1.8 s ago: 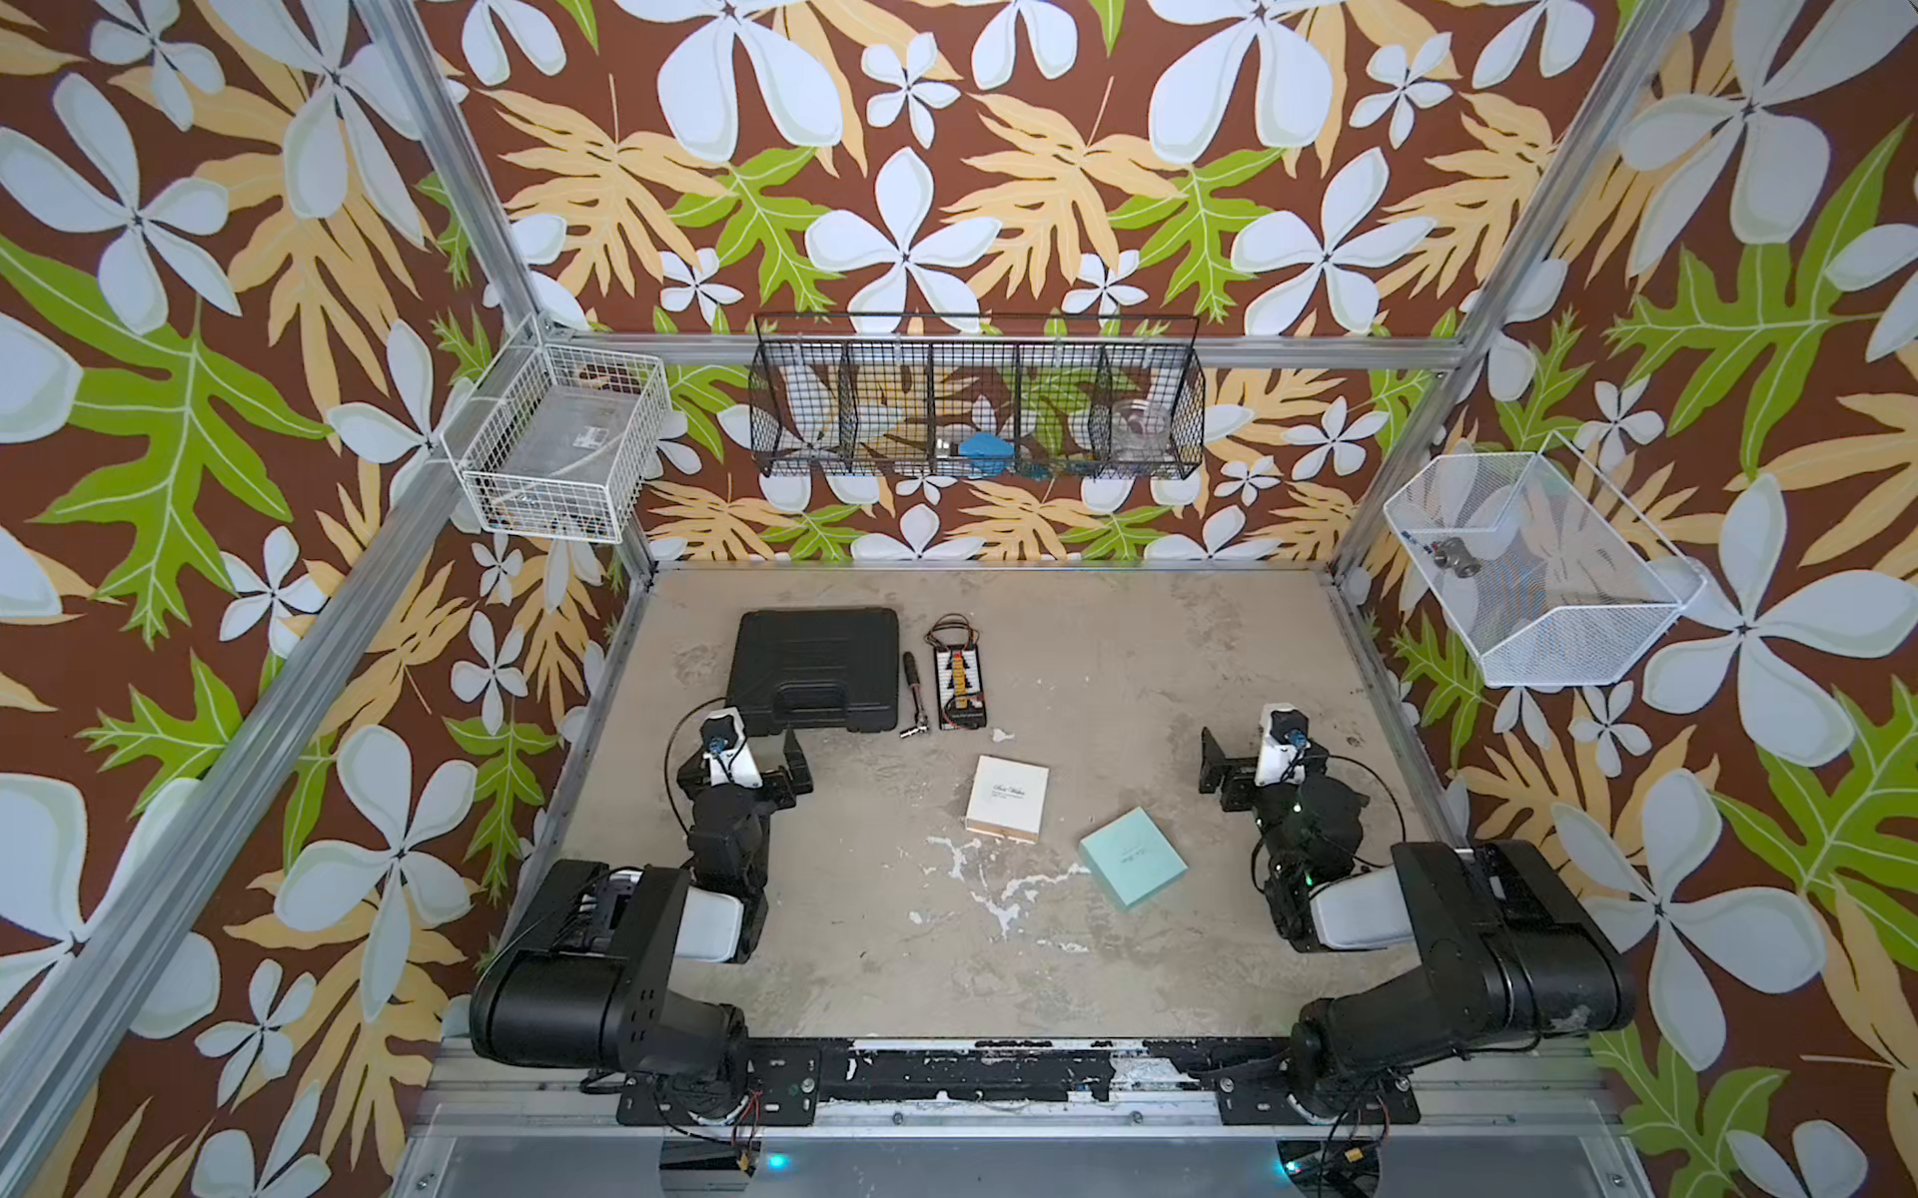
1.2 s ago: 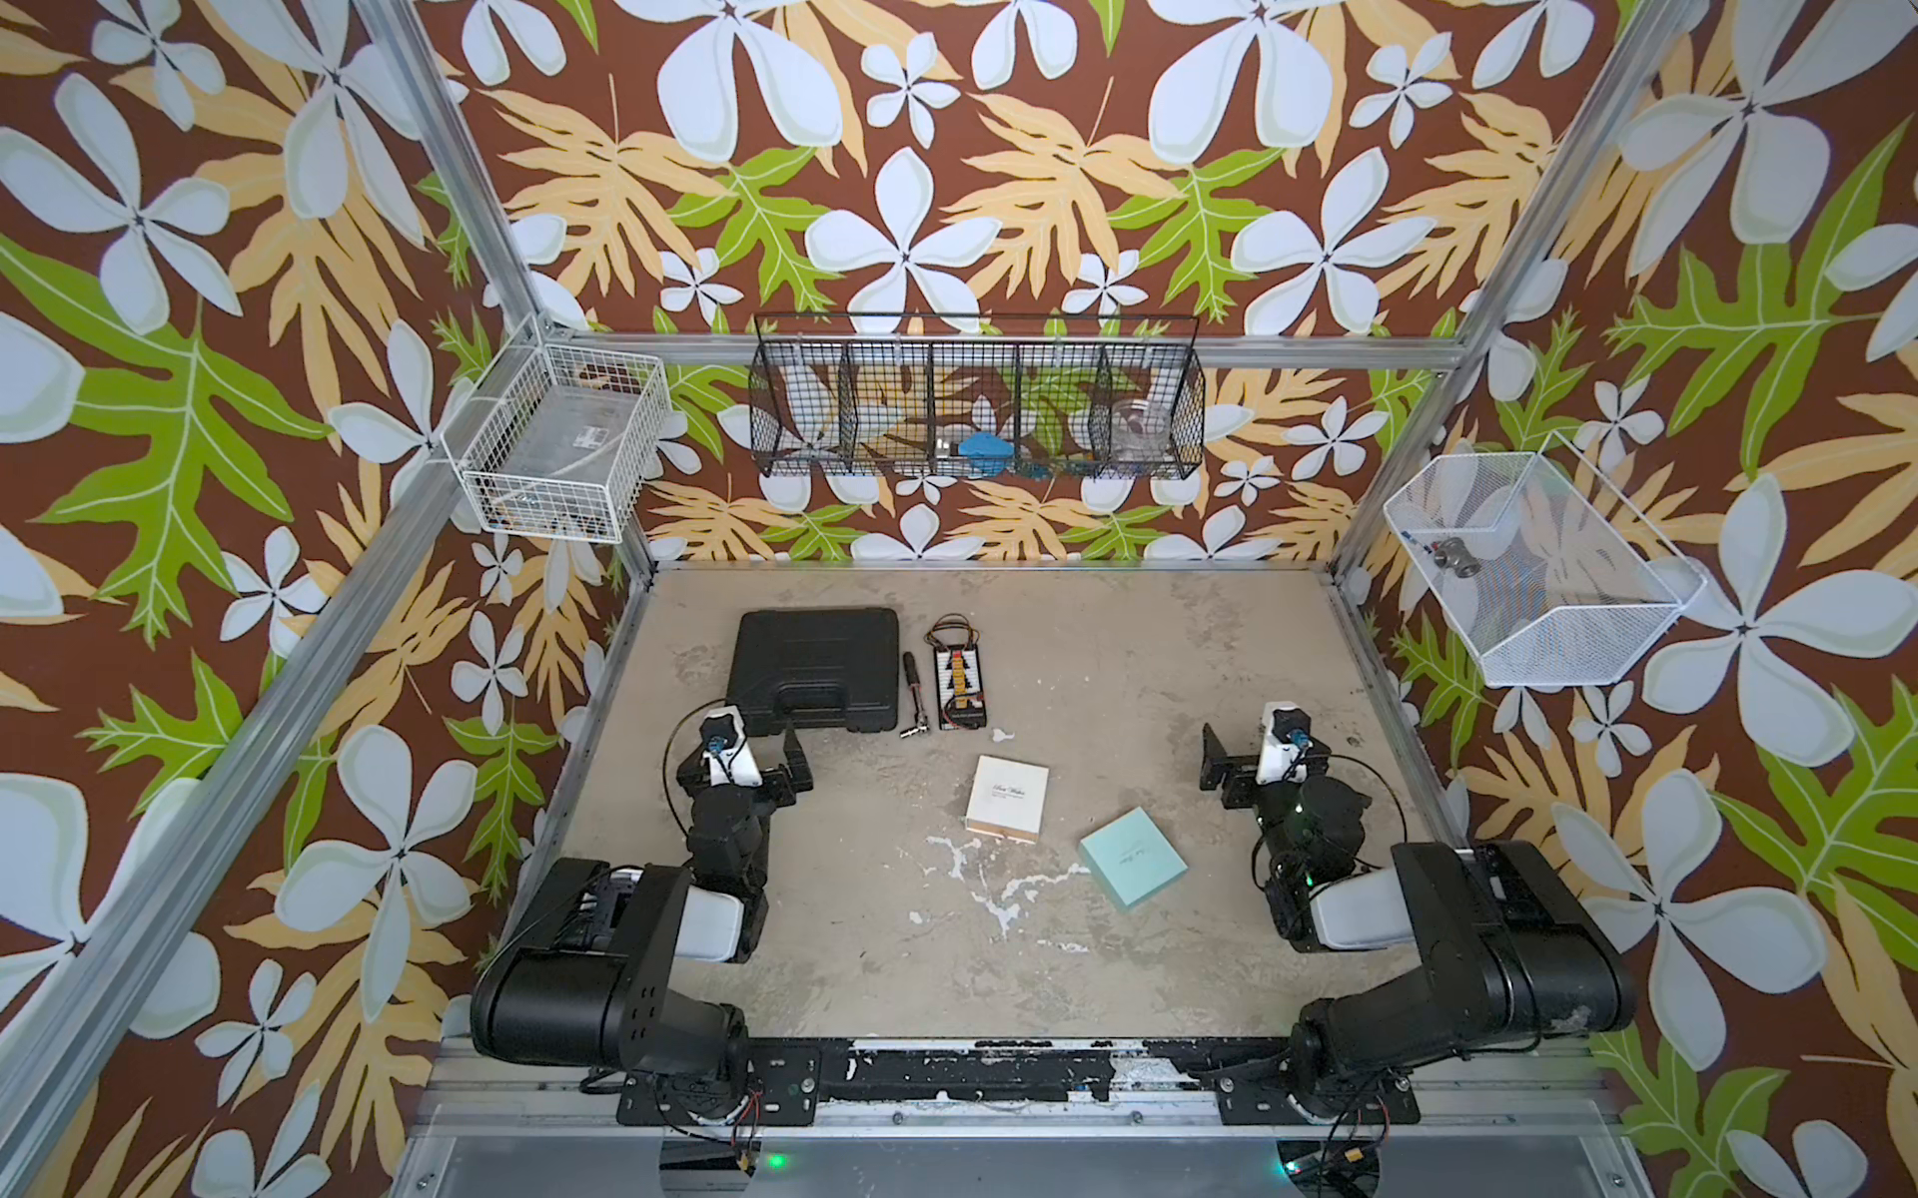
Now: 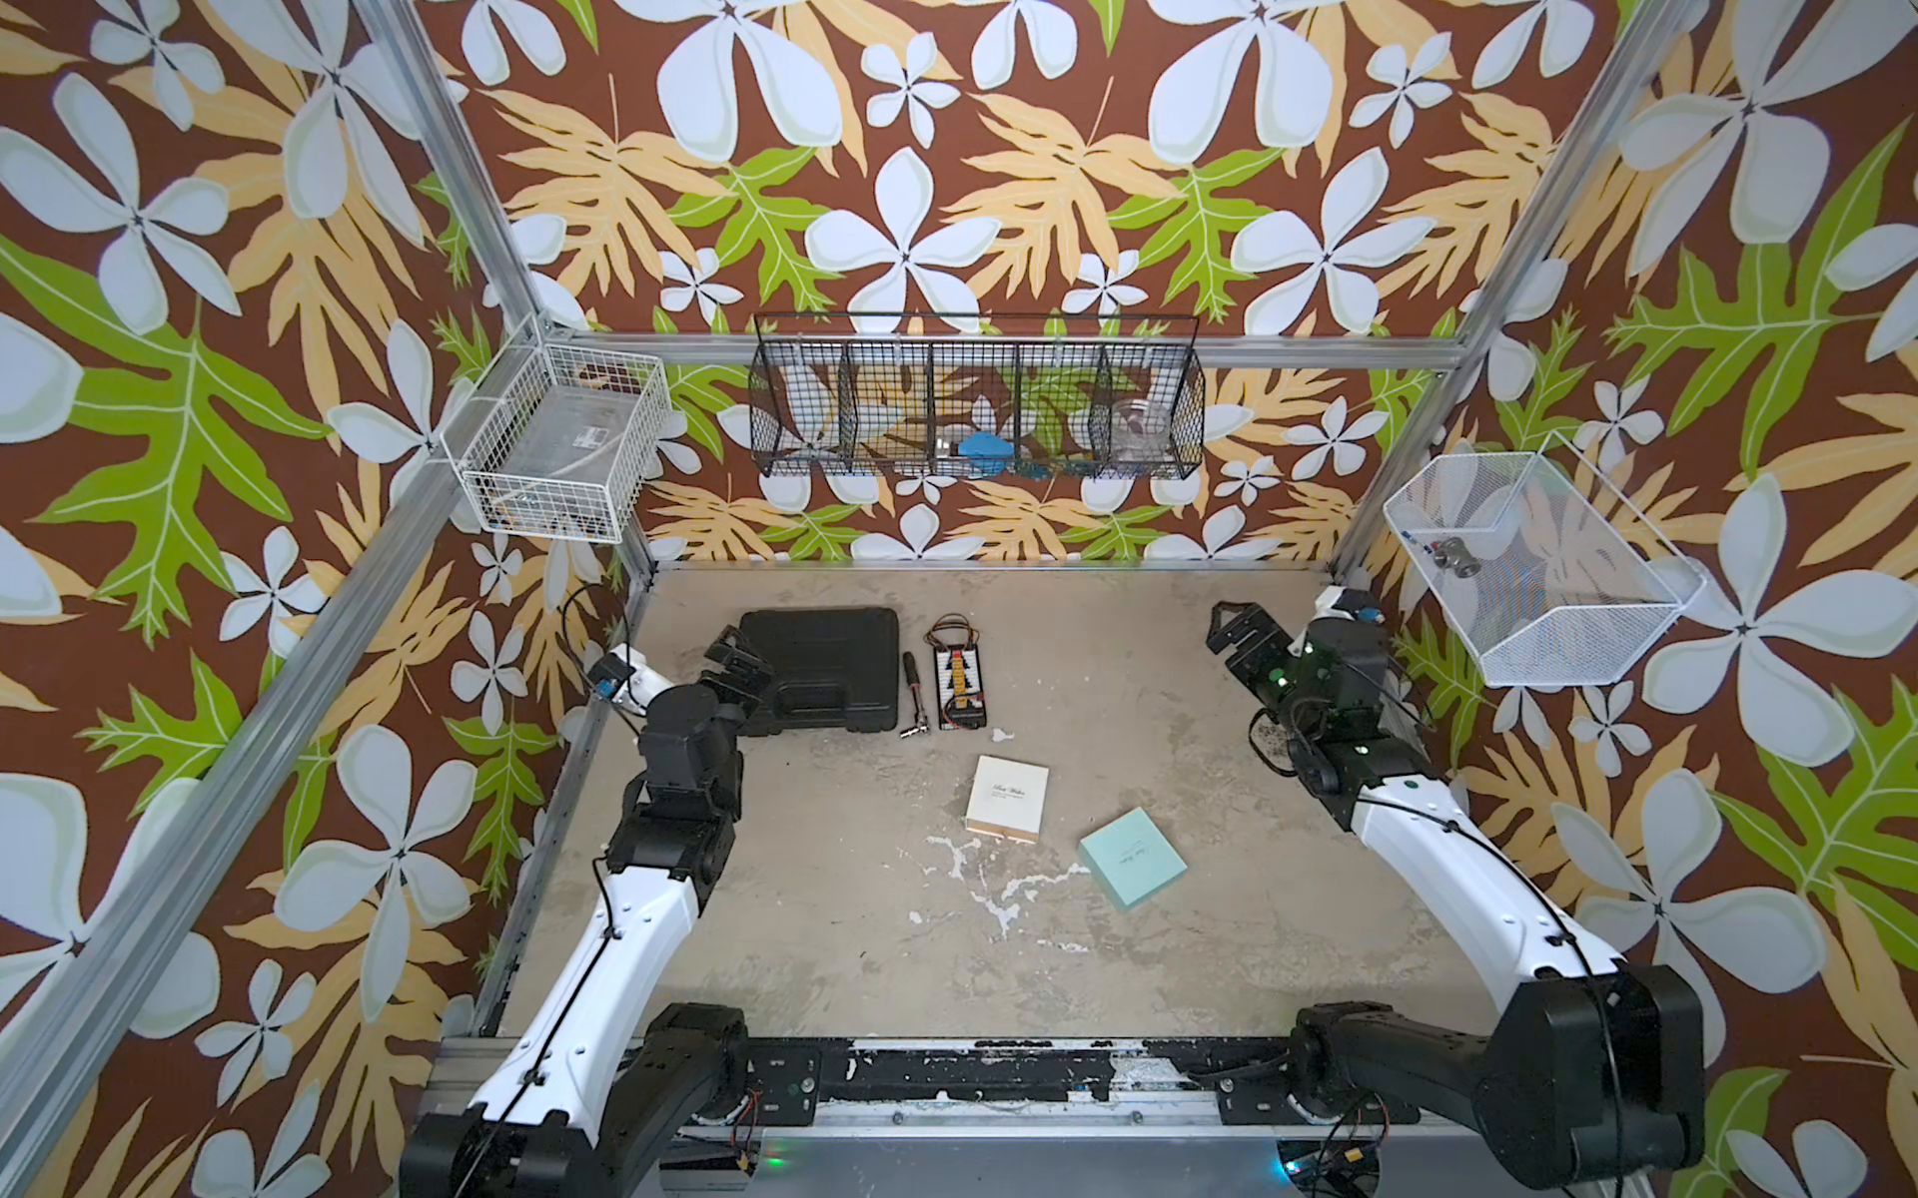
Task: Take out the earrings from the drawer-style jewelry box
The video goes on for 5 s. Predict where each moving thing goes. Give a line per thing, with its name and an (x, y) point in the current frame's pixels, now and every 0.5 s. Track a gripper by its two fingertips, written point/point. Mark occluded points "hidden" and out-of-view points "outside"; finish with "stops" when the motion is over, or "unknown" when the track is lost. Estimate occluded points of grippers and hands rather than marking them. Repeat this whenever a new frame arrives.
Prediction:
cream drawer-style jewelry box: (1007, 800) (1007, 800) (1007, 800) (1007, 800) (1007, 800) (996, 806) (967, 823) stops
robot's left gripper: (689, 688)/(734, 631) (806, 783)/(865, 743) (829, 832)/(896, 810) (843, 819)/(916, 814) (845, 821)/(916, 814) (848, 823)/(918, 815) (851, 844)/(917, 827) (866, 868)/(924, 842) (895, 875)/(941, 846) (904, 876)/(942, 851) (923, 872)/(951, 850)
robot's right gripper: (1218, 606)/(1263, 652) (1087, 745)/(1142, 775) (1038, 761)/(1081, 797) (1024, 765)/(1063, 808) (1018, 758)/(1058, 811) (1010, 765)/(1040, 809) (976, 784)/(1007, 824) (961, 770)/(1001, 809) (1030, 849)/(1067, 845) (998, 903)/(1026, 892) (973, 895)/(999, 888)

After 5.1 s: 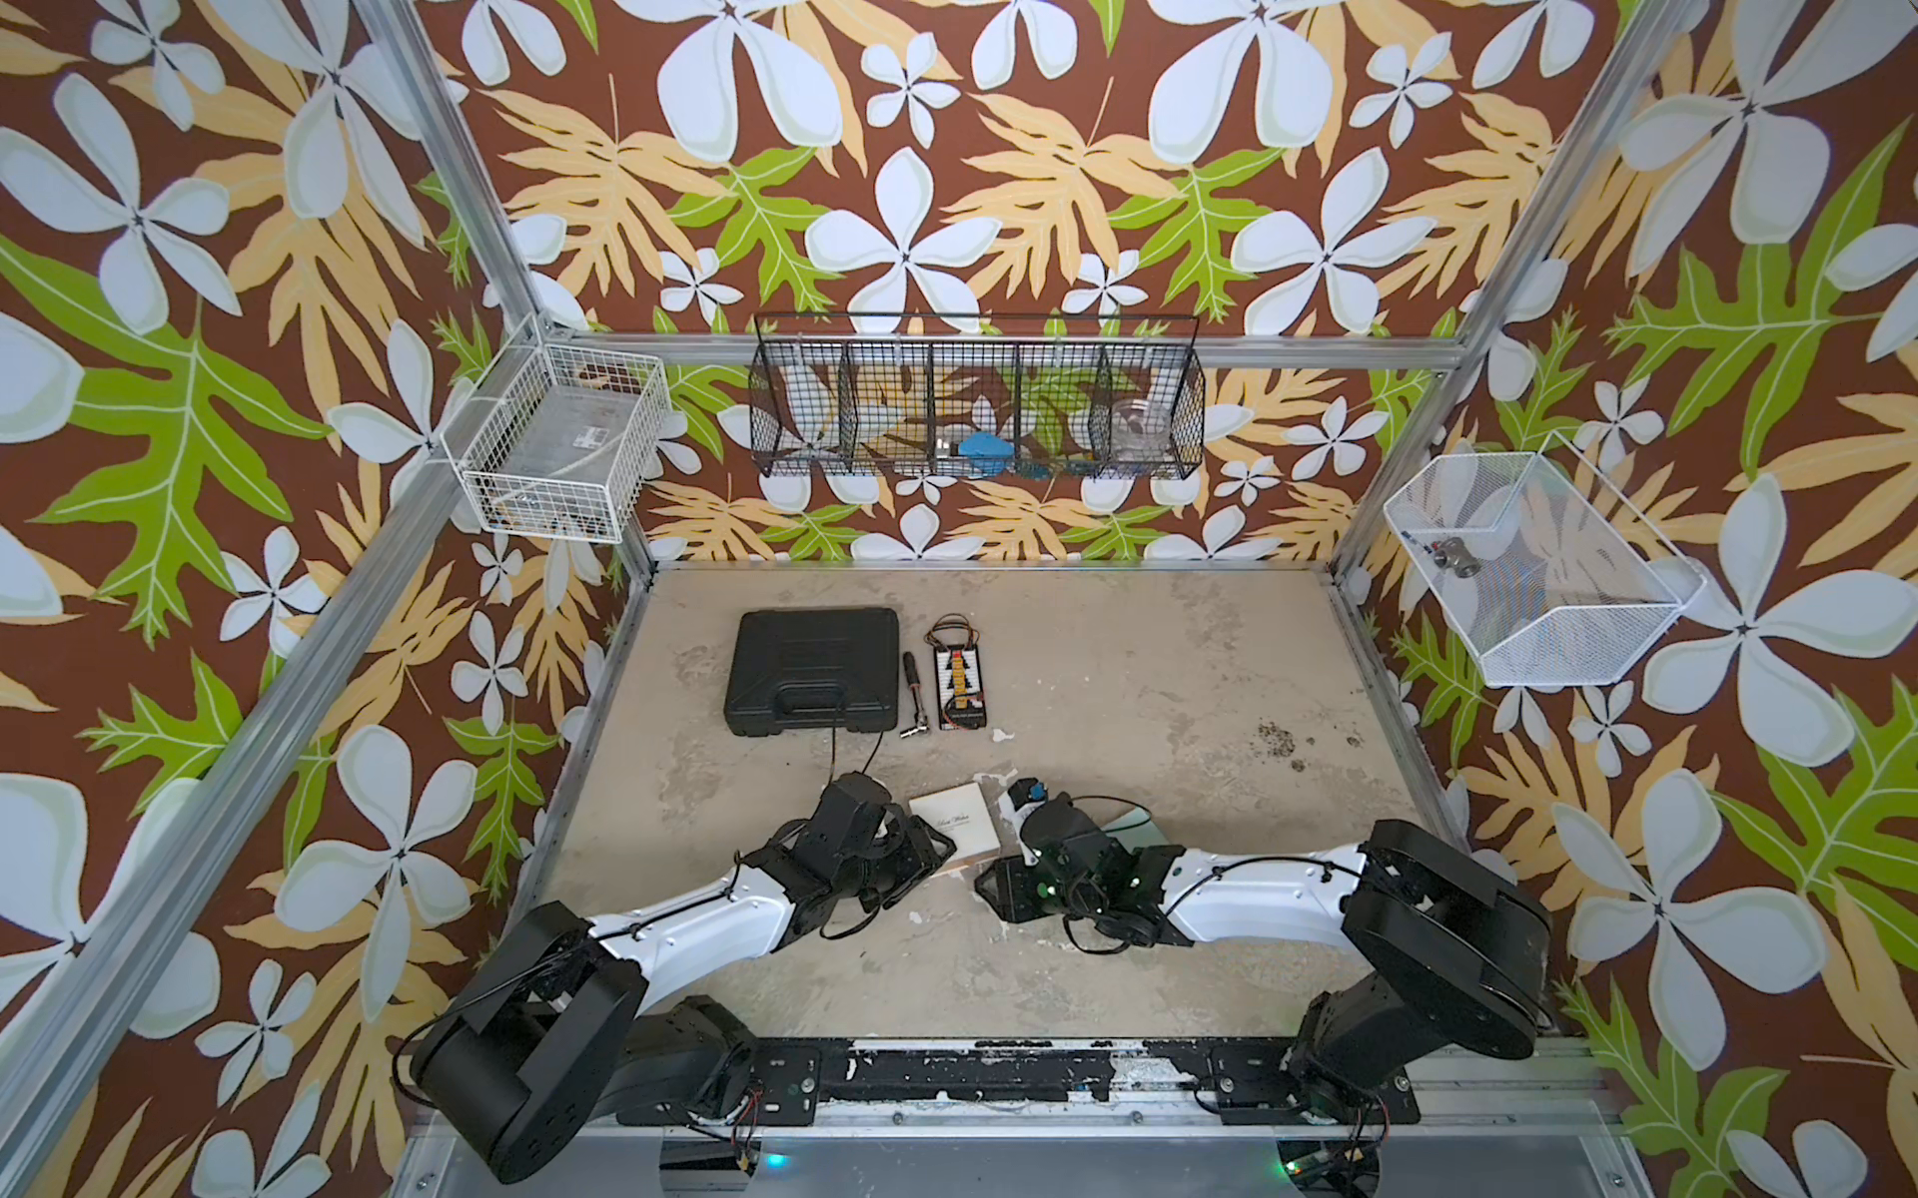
robot's right gripper: (975, 887)/(1000, 882) (964, 875)/(983, 872) (960, 864)/(973, 862) (965, 861)/(966, 860) (964, 863)/(965, 863) (971, 870)/(972, 870) (985, 892)/(986, 892) (989, 902)/(990, 902) (989, 906)/(1005, 904) (980, 866)/(995, 863) (961, 867)/(976, 862)

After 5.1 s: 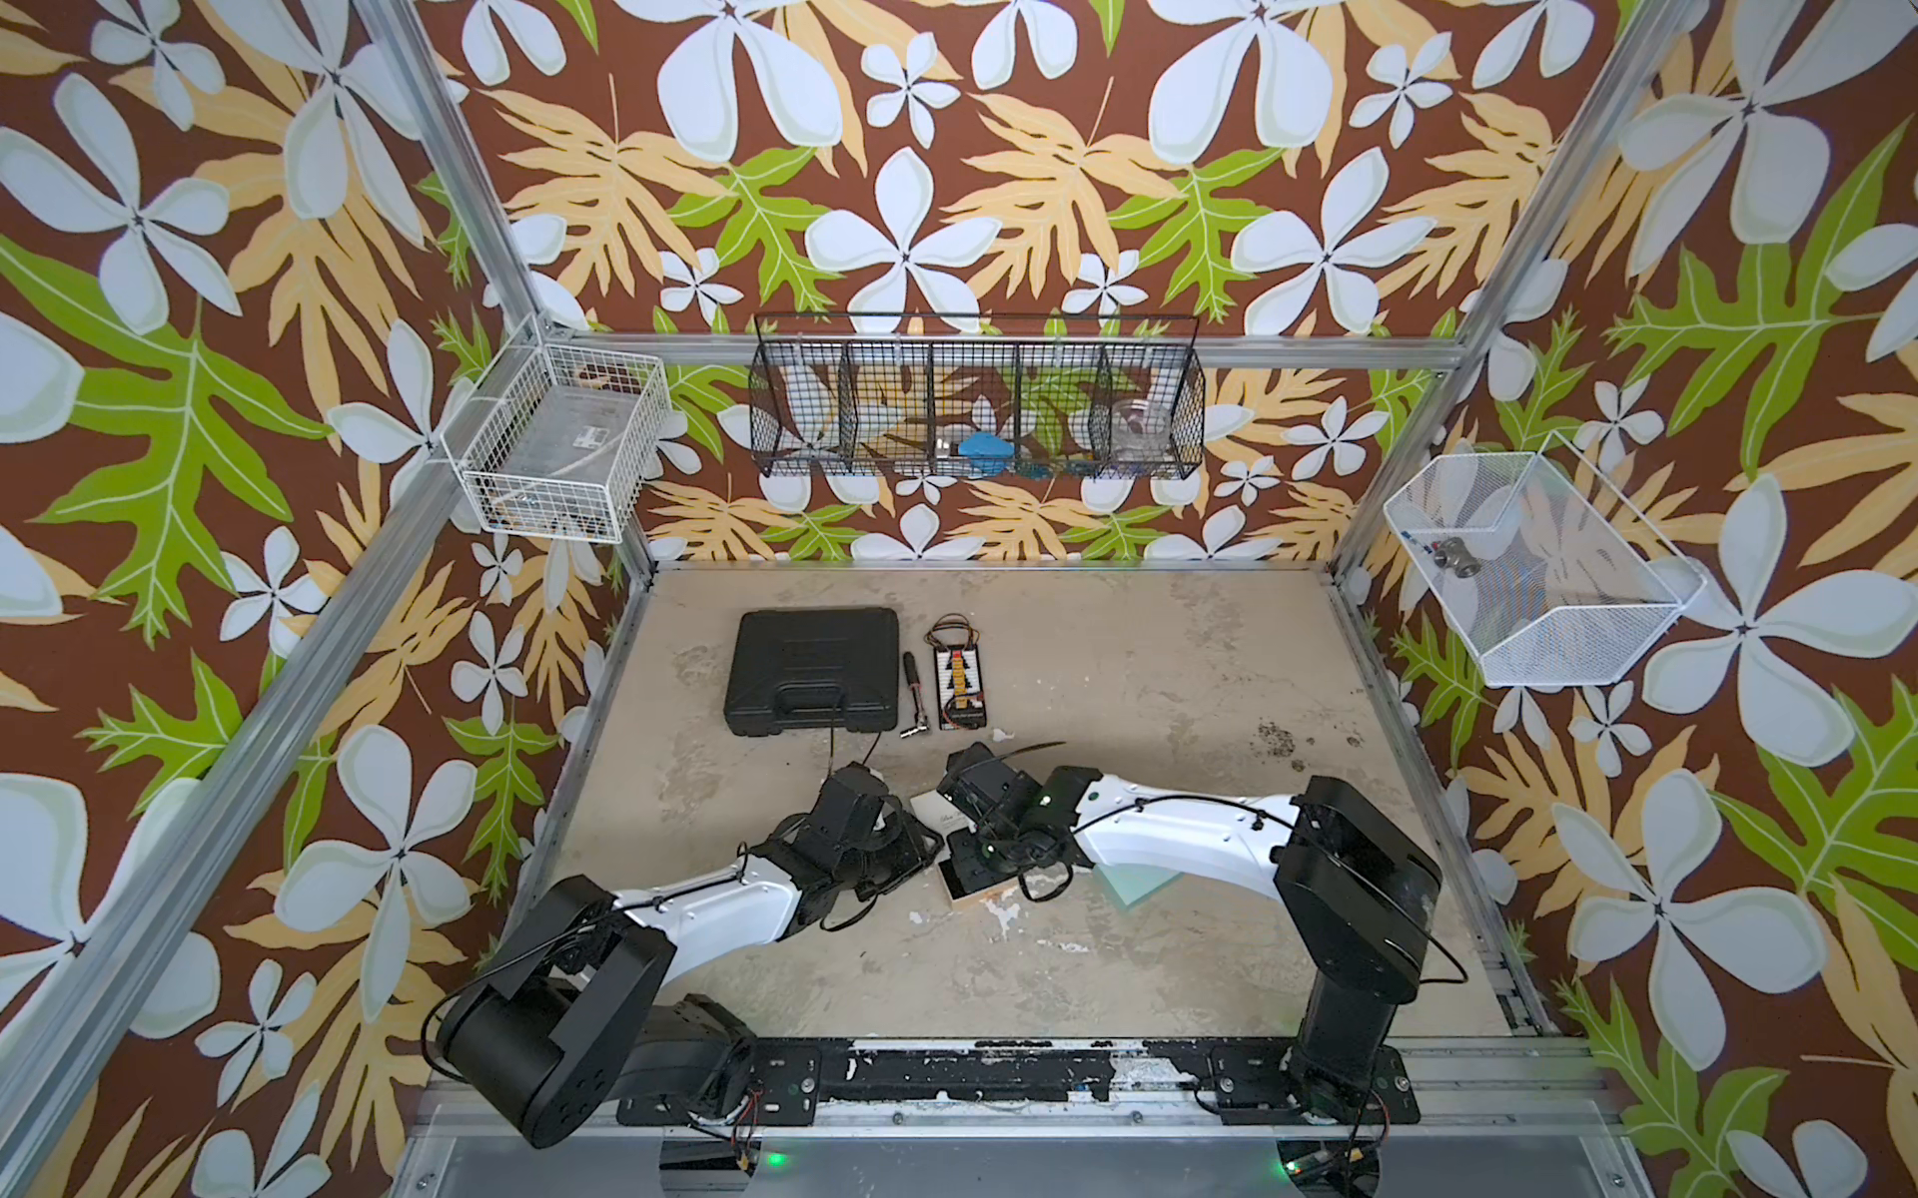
robot's right gripper: (960, 867)/(975, 861) (955, 875)/(970, 868) (958, 875)/(970, 870) (963, 869)/(969, 866) (960, 866)/(964, 864) (959, 861)/(963, 859) (975, 925)/(980, 921) (974, 961)/(980, 957) (970, 965)/(983, 954) (961, 891)/(977, 880) (974, 862)/(990, 854)

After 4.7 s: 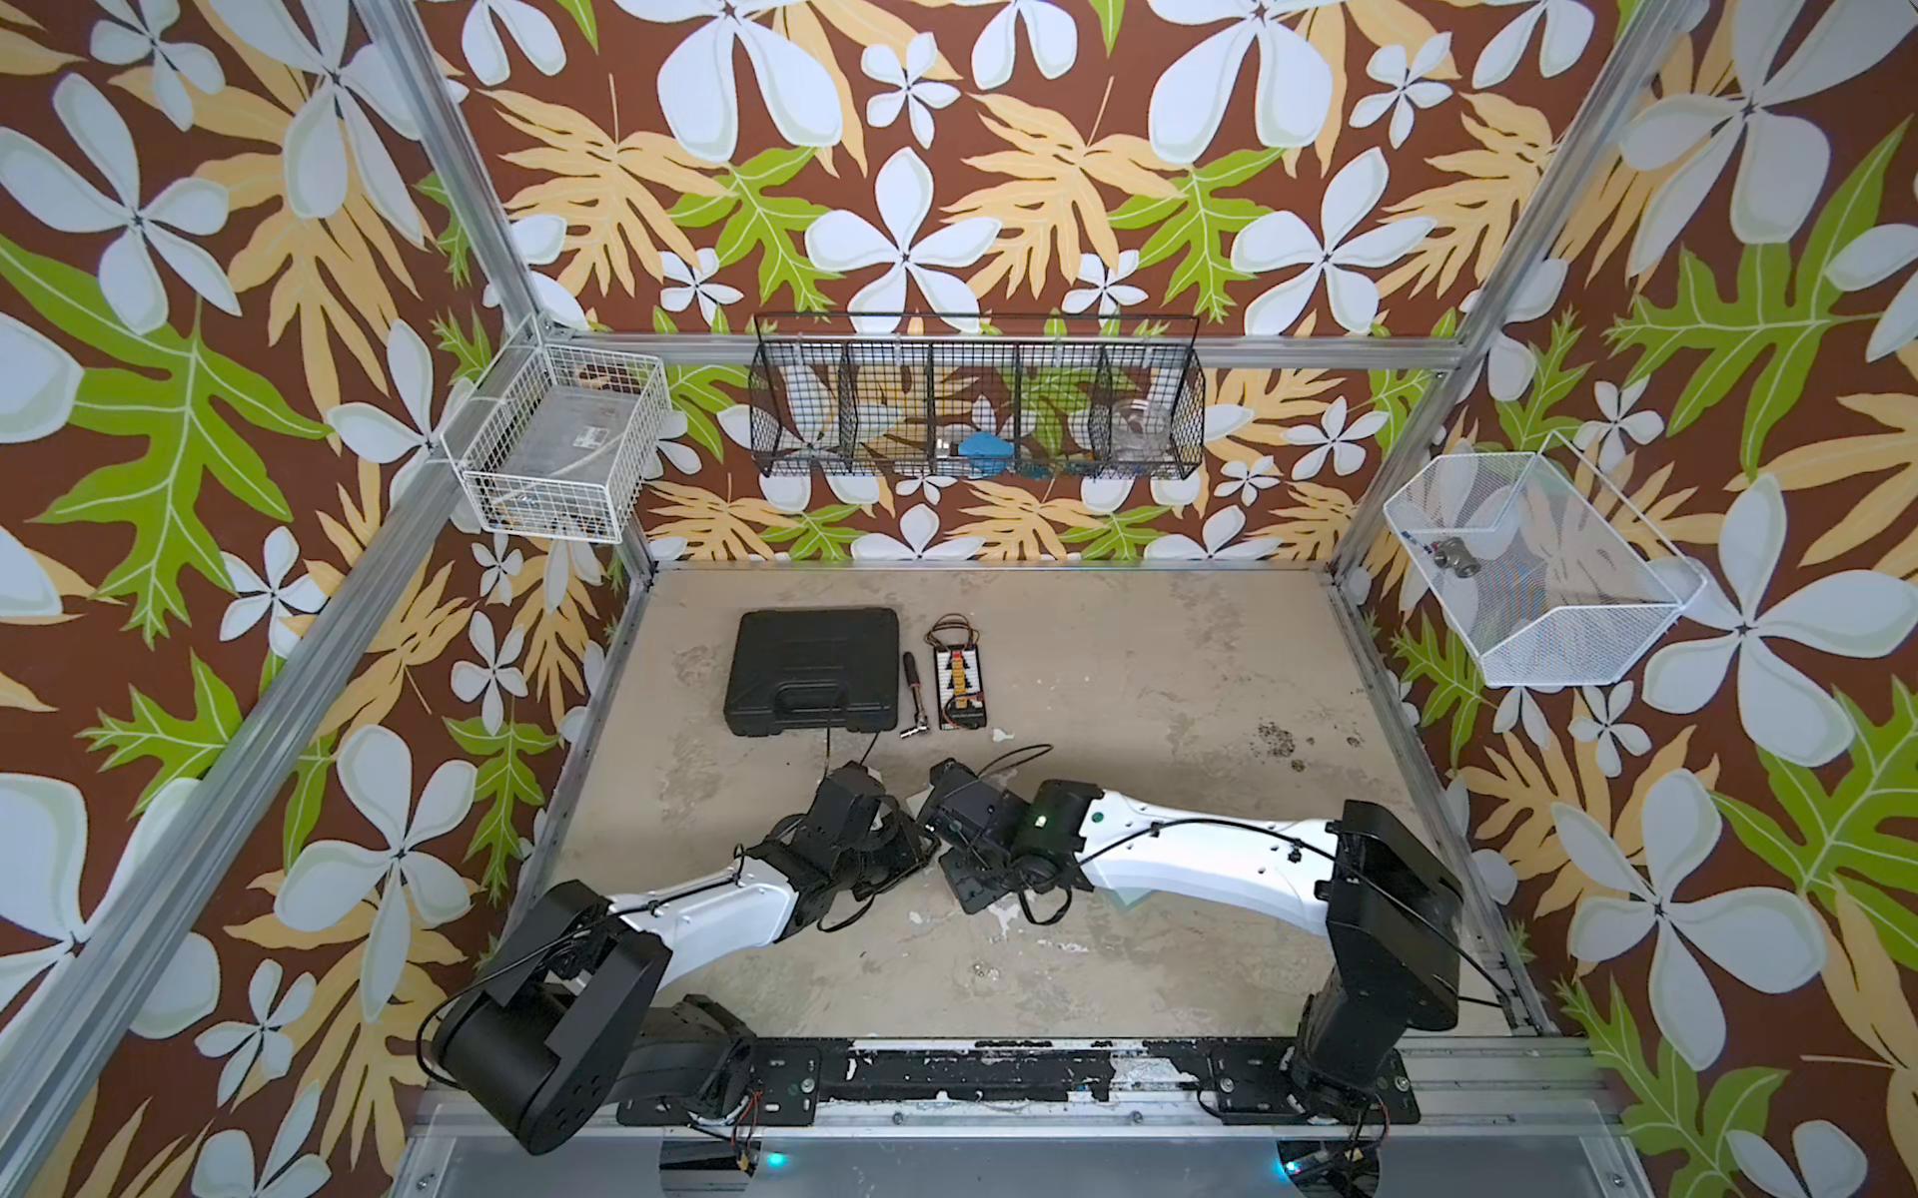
robot's left gripper: (921, 854)/(939, 842) (920, 855)/(938, 843) (920, 855)/(938, 843) (920, 856)/(937, 844) (921, 857)/(938, 845) (921, 857)/(938, 845) (922, 855)/(939, 844) (922, 854)/(939, 843) (920, 854)/(938, 843) (920, 845)/(938, 834) (915, 805)/(935, 794)
robot's right gripper: (962, 874)/(978, 865) (977, 860)/(995, 853) (982, 862)/(1000, 857) (983, 861)/(997, 858) (985, 859)/(992, 858) (984, 854)/(988, 853) (979, 851)/(982, 851) (1002, 915)/(1005, 913) (1001, 955)/(1004, 953) (1000, 965)/(1006, 961) (992, 943)/(1010, 932)

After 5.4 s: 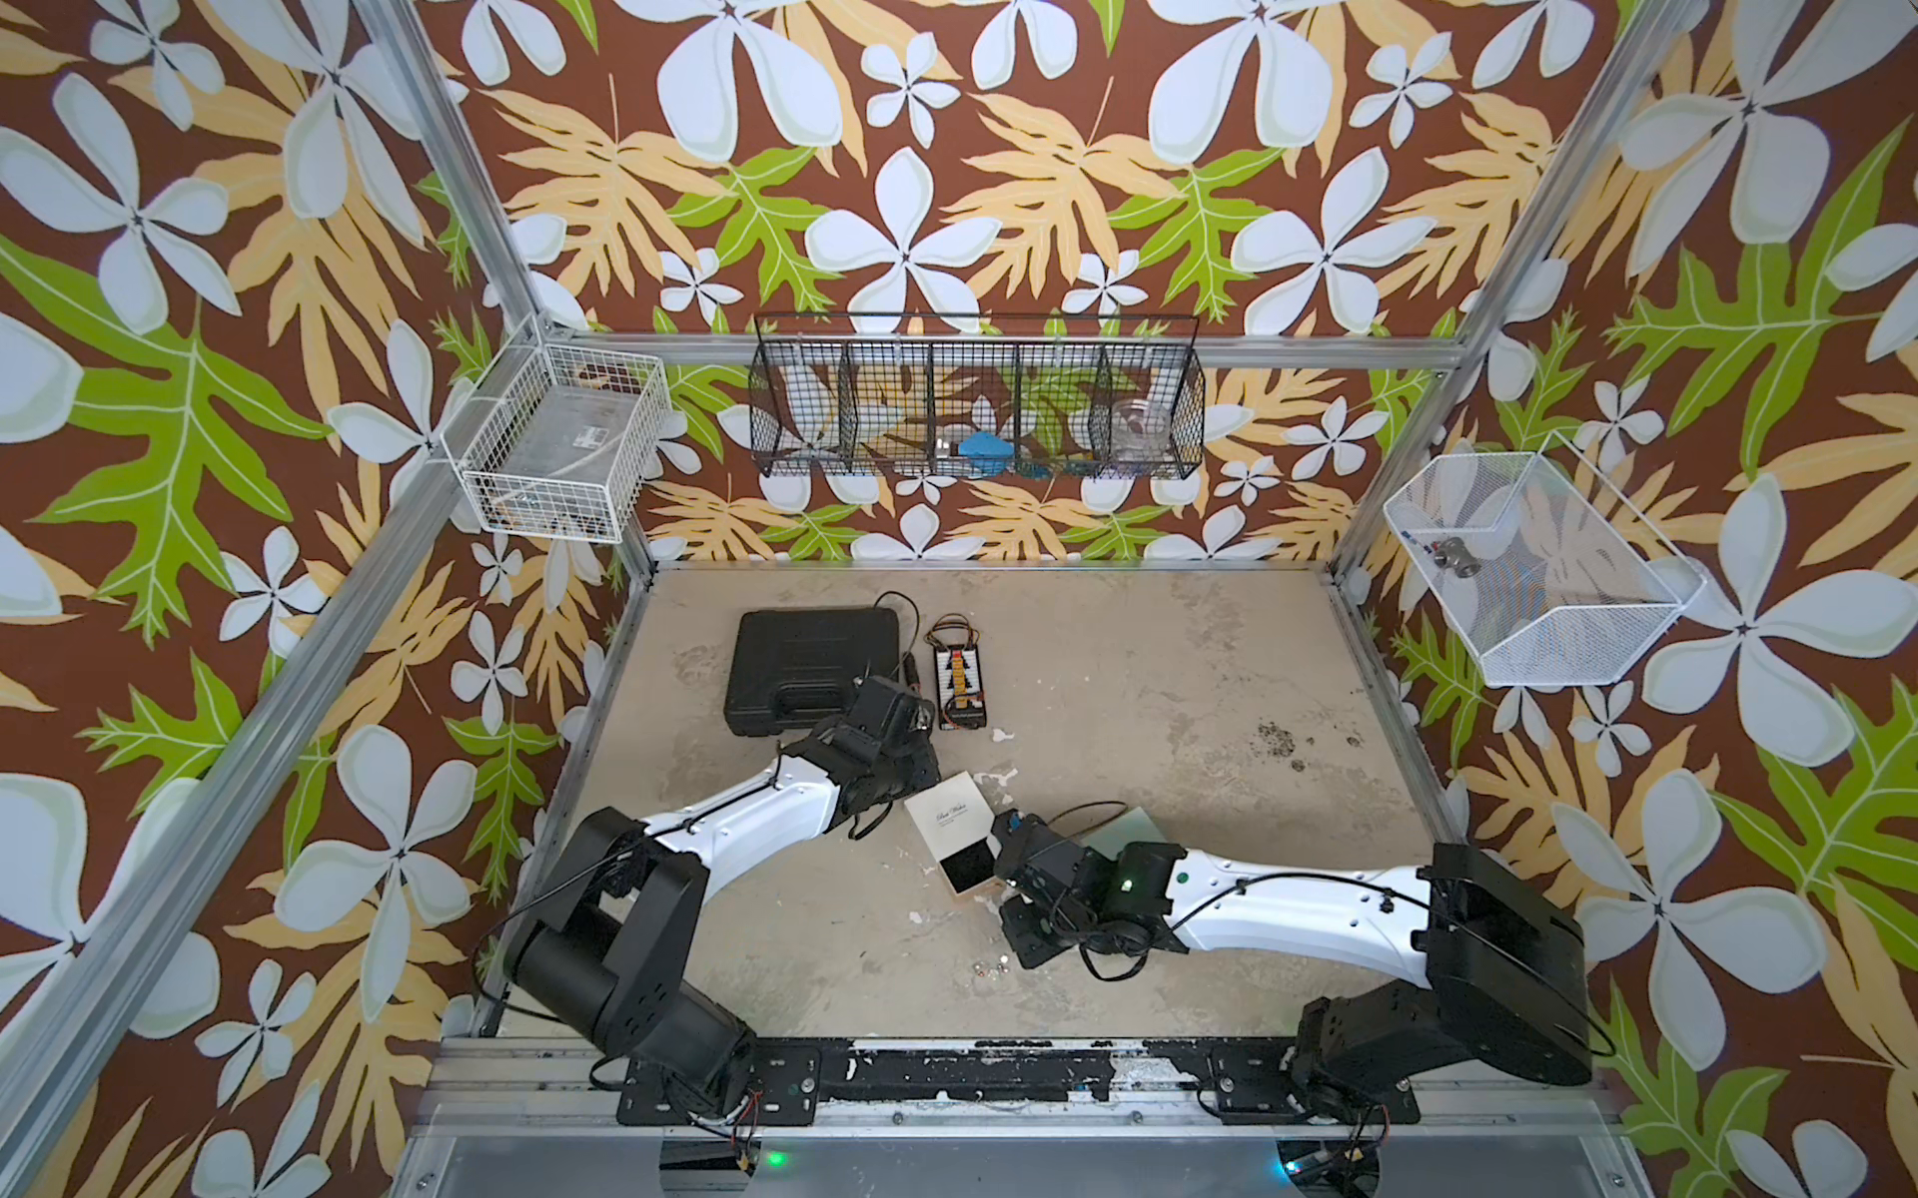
robot's left gripper: (911, 769)/(933, 761) (919, 762)/(940, 759) (928, 774)/(946, 772) (925, 772)/(942, 769) (915, 770)/(933, 767) (927, 770)/(944, 766) (939, 761)/(956, 755) (934, 778)/(950, 772) (930, 758)/(949, 752) (990, 762)/(1016, 755) (1063, 804)/(1082, 800)
robot's right gripper: (1005, 932)/(1020, 924) (989, 914)/(1003, 907) (972, 893)/(985, 886) (956, 879)/(969, 872) (952, 879)/(966, 872) (956, 874)/(970, 867) (956, 871)/(969, 864) (951, 864)/(964, 859) (962, 845)/(977, 839) (1105, 837)/(1126, 842) (1180, 866)/(1189, 874)

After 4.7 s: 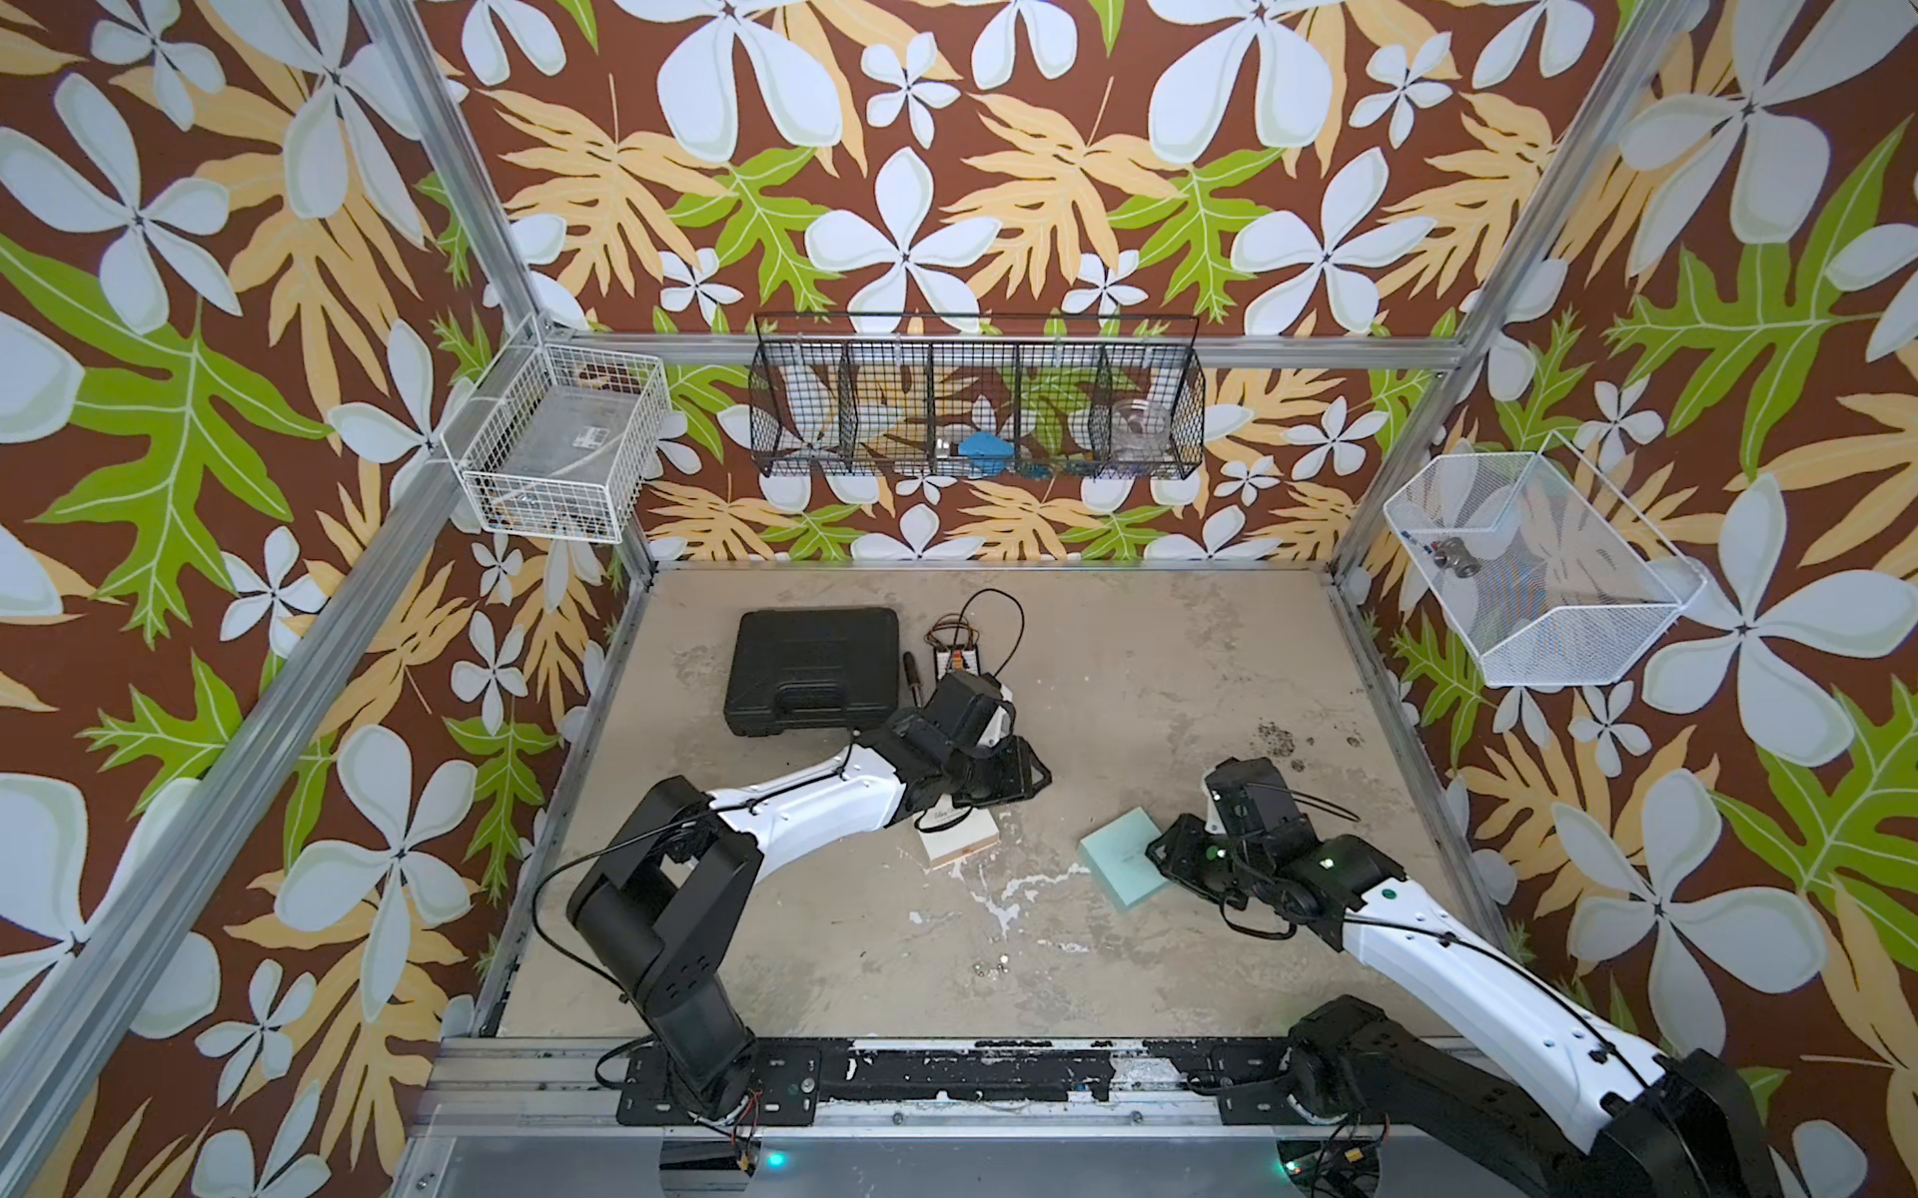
mint green jewelry box: (1133, 857) (1133, 857) (1129, 853) (1108, 839) (1093, 837) (1090, 827) (1090, 822) (1094, 827) (1091, 827) (1067, 833) (1067, 833)
robot's left gripper: (1027, 783)/(1051, 777) (1075, 820)/(1094, 818) (1074, 841)/(1092, 840) (1075, 871)/(1090, 869) (1097, 842)/(1114, 839) (1070, 802)/(1088, 800) (1047, 809)/(1065, 808) (1036, 794)/(1054, 790) (1020, 811)/(1037, 807) (1000, 811)/(1019, 807) (1013, 836)/(1040, 822)
robot's right gripper: (1146, 851)/(1165, 862) (1183, 887)/(1191, 895) (1168, 882)/(1175, 888) (1142, 838)/(1149, 843) (1139, 801)/(1149, 805) (1170, 866)/(1181, 871) (1149, 860)/(1162, 866) (1137, 833)/(1151, 839) (1124, 811)/(1137, 815) (1100, 808)/(1113, 811) (1114, 879)/(1132, 878)

